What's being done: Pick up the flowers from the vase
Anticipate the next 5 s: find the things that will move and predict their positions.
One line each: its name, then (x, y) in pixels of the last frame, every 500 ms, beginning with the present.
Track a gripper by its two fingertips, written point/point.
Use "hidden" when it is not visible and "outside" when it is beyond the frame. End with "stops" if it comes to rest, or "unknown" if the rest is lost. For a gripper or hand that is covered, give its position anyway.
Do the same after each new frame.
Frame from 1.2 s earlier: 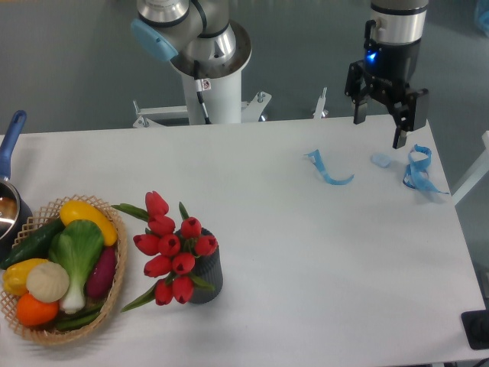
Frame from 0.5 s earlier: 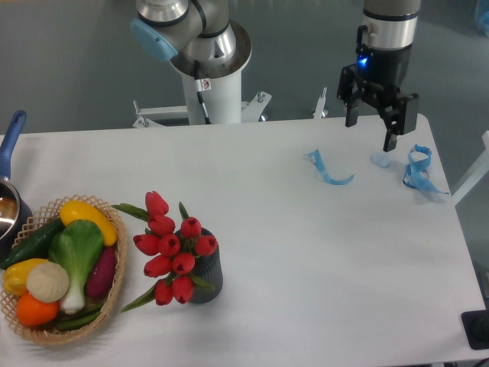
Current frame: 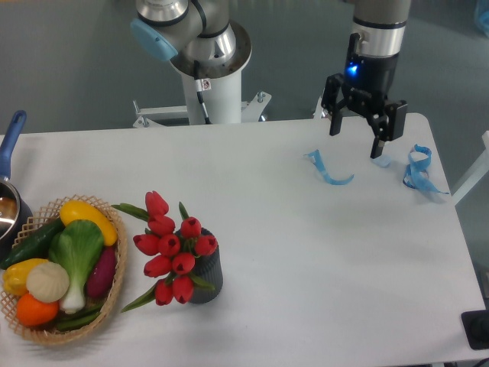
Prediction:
red tulip bouquet: (173, 251) (173, 251) (173, 251) (173, 251) (173, 251) (173, 251) (173, 251) (173, 251) (173, 248) (172, 246) (170, 237)
gripper: (375, 154)/(336, 134) (345, 171)/(303, 151) (301, 190)/(260, 165) (255, 214)/(217, 187) (231, 231)/(196, 201) (216, 253)/(184, 220) (210, 263)/(179, 229) (201, 266)/(179, 241) (195, 263)/(183, 249) (191, 260)/(179, 247) (190, 246)/(175, 233)

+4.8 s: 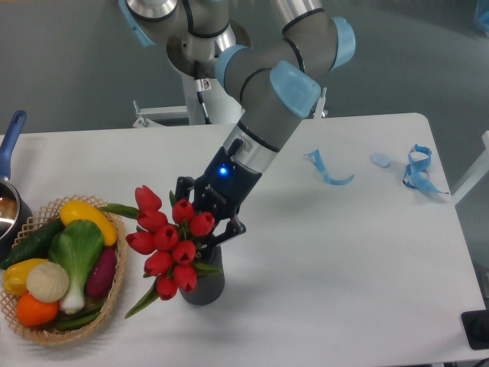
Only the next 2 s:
red tulip bouquet: (171, 245) (169, 228) (183, 203) (267, 184) (340, 185)
gripper: (189, 253)/(175, 240) (188, 241)/(172, 228) (189, 219)/(169, 206) (276, 204)/(253, 193) (357, 202)/(334, 194)

